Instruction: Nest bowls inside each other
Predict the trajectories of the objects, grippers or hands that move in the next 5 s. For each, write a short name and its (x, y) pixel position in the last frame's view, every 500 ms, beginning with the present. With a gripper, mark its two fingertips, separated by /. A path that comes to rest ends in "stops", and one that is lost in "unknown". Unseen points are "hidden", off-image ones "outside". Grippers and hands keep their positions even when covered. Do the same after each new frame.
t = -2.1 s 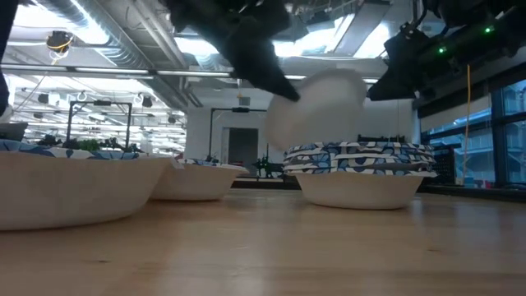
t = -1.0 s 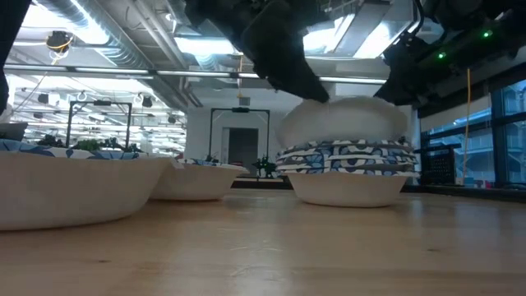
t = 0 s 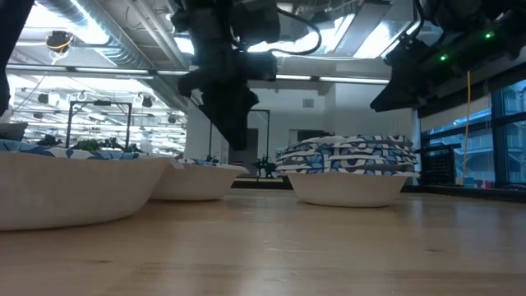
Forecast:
blue-patterned paper bowl: (187, 179) (187, 179) (187, 179) (187, 179) (187, 179) (187, 179) (187, 179) (183, 180) (187, 182) (188, 172) (258, 78)
left gripper: (240, 150)/(245, 149) (231, 154)/(238, 152) (227, 155)/(237, 154) (224, 157)/(235, 156) (220, 159)/(234, 158) (217, 166)/(231, 165) (213, 173)/(228, 172) (205, 186)/(220, 183) (206, 187)/(210, 186) (206, 169)/(210, 169) (250, 81)/(255, 79)

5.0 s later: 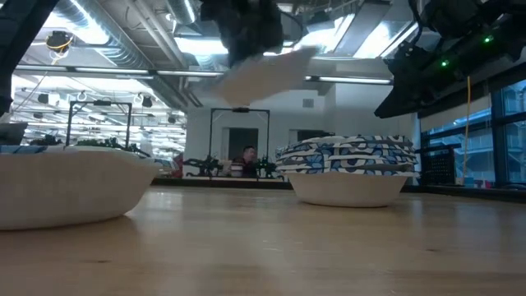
blue-patterned paper bowl: (258, 78) (300, 79) (325, 103) (333, 127) (334, 131) (339, 141) (343, 147) stops
left gripper: (250, 81)/(255, 79) (277, 91)/(281, 88) (291, 120)/(295, 117) (295, 145)/(299, 142) (295, 148)/(299, 146) (296, 152)/(302, 150) (285, 147)/(293, 144) (252, 133)/(258, 130) (219, 119)/(224, 116) (123, 139)/(127, 137) (92, 152)/(105, 152)

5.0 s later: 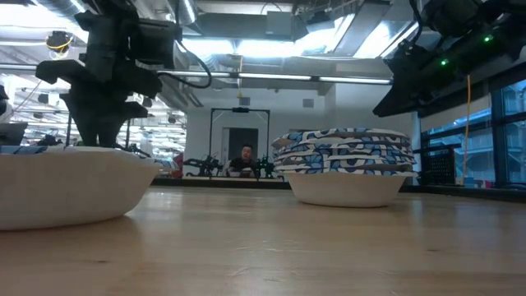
blue-patterned paper bowl: hidden hidden hidden hidden (128, 160) (216, 110) (298, 72) (324, 117) (340, 143) stops
left gripper: (92, 152)/(105, 152) (77, 163)/(104, 164) (73, 174)/(101, 177) (92, 181)/(97, 182) (141, 158)/(146, 158) (207, 117)/(211, 115) (269, 86)/(272, 82) (292, 126)/(295, 123) (302, 140)/(307, 131) (303, 128)/(312, 113) (239, 140)/(244, 134)

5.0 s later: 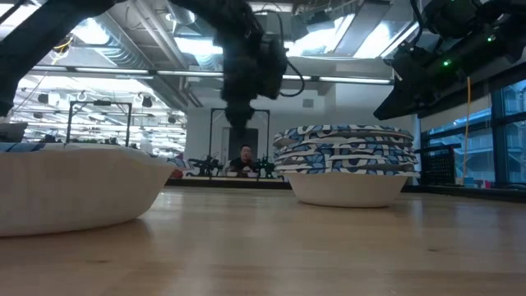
blue-patterned paper bowl: (59, 188) (59, 188) (59, 188) (59, 188) (59, 188) (59, 188) (60, 188) (78, 187) (224, 68) (306, 41) (334, 120)
left gripper: (239, 140)/(244, 134) (232, 95)/(249, 83) (156, 115)/(177, 122) (97, 135)/(120, 155) (98, 151)/(120, 163) (100, 167)/(119, 172) (107, 180)/(121, 180) (135, 181)/(140, 180) (215, 70)/(219, 67) (279, 53)/(282, 50) (298, 127)/(302, 123)

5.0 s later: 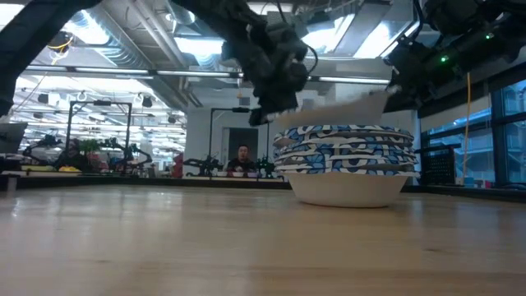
blue-patterned paper bowl: (334, 120) (338, 126) (342, 132) (346, 137) stops
left gripper: (298, 127)/(302, 123) (302, 128)/(309, 120) (306, 129)/(317, 117) (306, 125)/(319, 110) (288, 99)/(299, 85) (269, 73)/(278, 60) (243, 67)/(251, 55) (206, 91)/(214, 81) (169, 115)/(176, 106) (149, 138)/(156, 129) (140, 153)/(148, 144)
right gripper: (376, 113)/(369, 109) (376, 114)/(369, 109) (376, 115)/(370, 109) (377, 114)/(371, 108) (380, 106)/(374, 100) (384, 98)/(378, 92) (388, 97)/(382, 91) (395, 106)/(389, 100) (402, 115)/(396, 110) (411, 131)/(406, 121) (415, 142)/(411, 130)

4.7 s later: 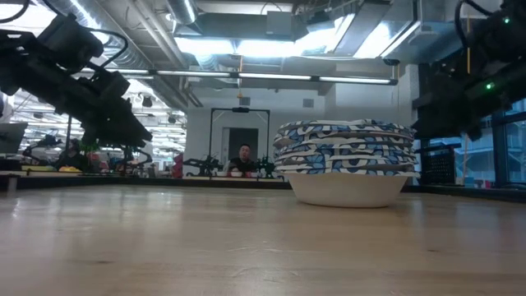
left gripper: (145, 146)/(153, 137) (136, 157)/(145, 149) (133, 160)/(143, 153) (126, 166)/(136, 159) stops

